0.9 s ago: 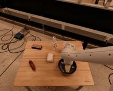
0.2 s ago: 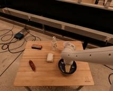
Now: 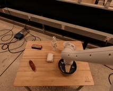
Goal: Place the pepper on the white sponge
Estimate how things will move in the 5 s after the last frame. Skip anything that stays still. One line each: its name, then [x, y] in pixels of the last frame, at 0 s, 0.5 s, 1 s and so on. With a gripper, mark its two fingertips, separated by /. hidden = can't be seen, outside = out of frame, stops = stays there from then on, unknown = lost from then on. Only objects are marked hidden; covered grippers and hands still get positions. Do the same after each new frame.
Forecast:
dark red pepper: [32, 66] [32, 66] [32, 66] [32, 66] [32, 66] [32, 66] [32, 66] [32, 66] [32, 66] [32, 65] [31, 62]
robot's right gripper: [67, 72]/[69, 60] [67, 72]/[69, 60] [67, 72]/[69, 60] [67, 72]/[69, 60] [67, 72]/[69, 60] [64, 70]/[66, 58] [53, 66]/[54, 53] [44, 67]/[46, 55] [39, 65]/[41, 54] [33, 66]/[36, 56] [32, 69]/[34, 58]

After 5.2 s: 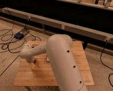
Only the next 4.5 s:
dark red pepper: [31, 61] [33, 59] [35, 58] [41, 56] [48, 53] [49, 53] [49, 54] [49, 55] [48, 55] [47, 56]
robot's right gripper: [32, 69]/[33, 59] [32, 65]/[33, 61] [34, 61]/[35, 60] [43, 58]/[43, 57] [50, 55]/[50, 54] [50, 54]/[51, 54] [51, 56]/[51, 56] [50, 60]/[51, 54] [49, 62]/[51, 52] [49, 62]/[51, 52]

